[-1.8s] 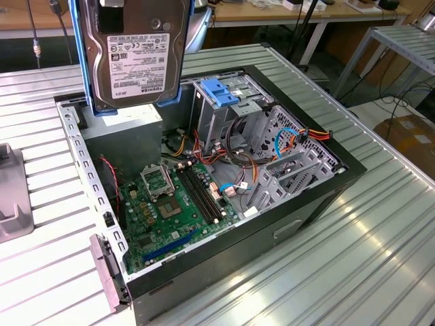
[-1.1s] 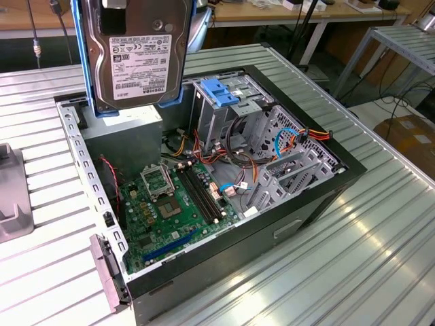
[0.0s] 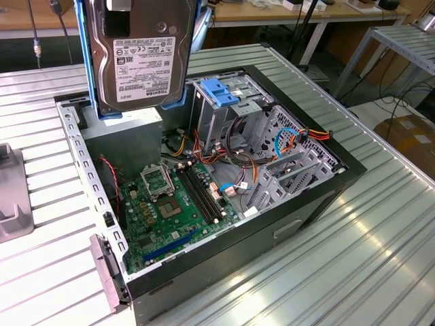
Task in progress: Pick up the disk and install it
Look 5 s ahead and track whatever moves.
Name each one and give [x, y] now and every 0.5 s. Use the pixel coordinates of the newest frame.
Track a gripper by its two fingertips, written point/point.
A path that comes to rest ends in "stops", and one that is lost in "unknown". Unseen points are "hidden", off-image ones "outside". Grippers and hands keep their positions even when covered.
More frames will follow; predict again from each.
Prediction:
hard disk in blue caddy: [138, 48] [140, 49] [142, 49] [143, 50] [144, 51] [146, 52] [147, 52] [149, 53] [150, 54] stops
gripper: [109, 20]/[118, 36] [111, 20]/[119, 37] [112, 21]/[121, 38] [114, 22]/[123, 38] [116, 23]/[124, 40] [117, 24]/[126, 40] [119, 25]/[127, 42] [120, 26]/[129, 42] [121, 26]/[130, 43] [123, 27]/[133, 44] [125, 28]/[134, 45]

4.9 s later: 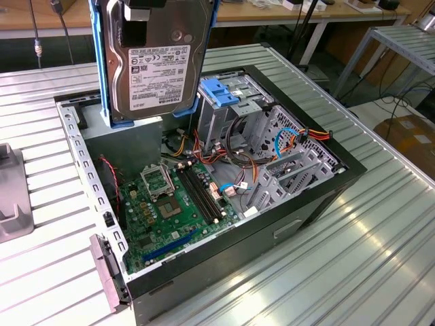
hard disk in blue caddy: [153, 55] [155, 56] [156, 57] [158, 57] [158, 58] [160, 58] [161, 59] [163, 60] [164, 60] stops
gripper: [124, 28]/[134, 45] [126, 29]/[135, 46] [127, 29]/[136, 46] [128, 30]/[138, 47] [129, 31]/[139, 48] [130, 31]/[140, 49] [131, 32]/[141, 50] [133, 33]/[143, 51] [134, 34]/[144, 51] [136, 35]/[146, 52] [139, 38]/[149, 55]

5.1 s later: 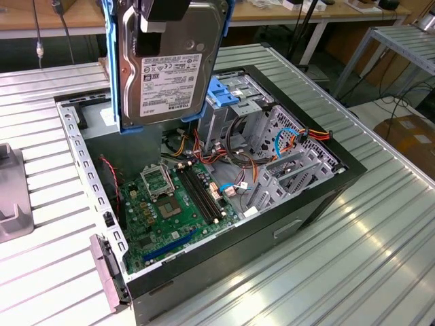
hard disk in blue caddy: [167, 62] [169, 66] [171, 72] [174, 78] [178, 83] [182, 88] [186, 92] [190, 95] [195, 99] [198, 102] [201, 104]
gripper: [140, 38]/[150, 56] [142, 43]/[152, 61] [145, 52]/[155, 70] [148, 58]/[158, 76] [152, 65]/[162, 83] [156, 70]/[166, 88] [160, 75]/[170, 93] [163, 79]/[173, 97] [167, 84]/[178, 102] [171, 87]/[181, 105] [174, 89]/[185, 108]

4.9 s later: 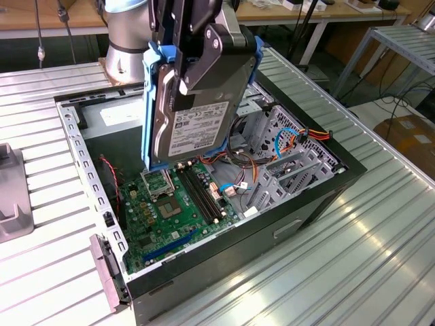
hard disk in blue caddy: [200, 103] [204, 105] [208, 106] [212, 107] [218, 108] [222, 109] [225, 110] [229, 110] [232, 111] [236, 112] [239, 112]
gripper: [173, 89]/[184, 108] [177, 91]/[188, 110] [182, 92]/[193, 111] [187, 93]/[199, 112] [193, 94]/[204, 113] [197, 95]/[209, 113] [201, 96]/[212, 114] [204, 97]/[215, 115] [207, 98]/[219, 116] [211, 99]/[223, 116] [215, 99]/[227, 117]

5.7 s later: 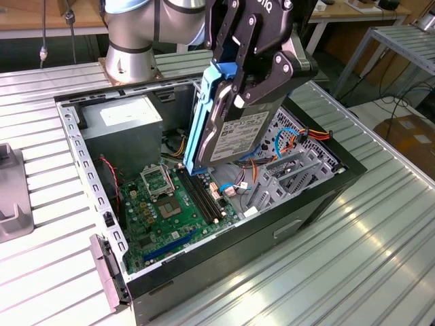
hard disk in blue caddy: [245, 112] [249, 113] [253, 115] [256, 116] [260, 117] [264, 117] [268, 117] [271, 118] [273, 118] [275, 118] [277, 118]
gripper: [220, 99]/[232, 117] [225, 100]/[237, 118] [228, 102]/[241, 120] [232, 105]/[245, 122] [236, 106]/[249, 123] [240, 106]/[253, 124] [245, 106]/[257, 124] [247, 107]/[260, 124] [250, 107]/[263, 124] [252, 107]/[264, 124] [255, 107]/[268, 124]

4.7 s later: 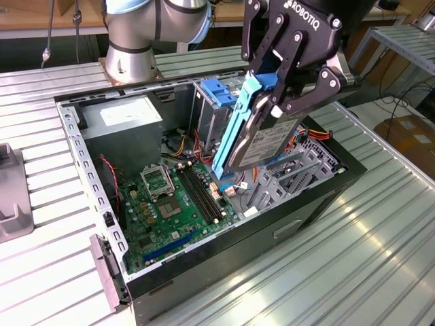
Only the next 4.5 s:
hard disk in blue caddy: [275, 118] [278, 118] [281, 117] [284, 117] [286, 117] [288, 116] [290, 116] [292, 116] [294, 116] [296, 116]
gripper: [252, 107]/[265, 124] [256, 106]/[269, 123] [259, 106]/[271, 123] [261, 106]/[274, 123] [265, 106]/[278, 122] [267, 105]/[280, 122] [269, 105]/[282, 122] [270, 105]/[283, 122] [273, 105]/[286, 121] [275, 104]/[288, 121]

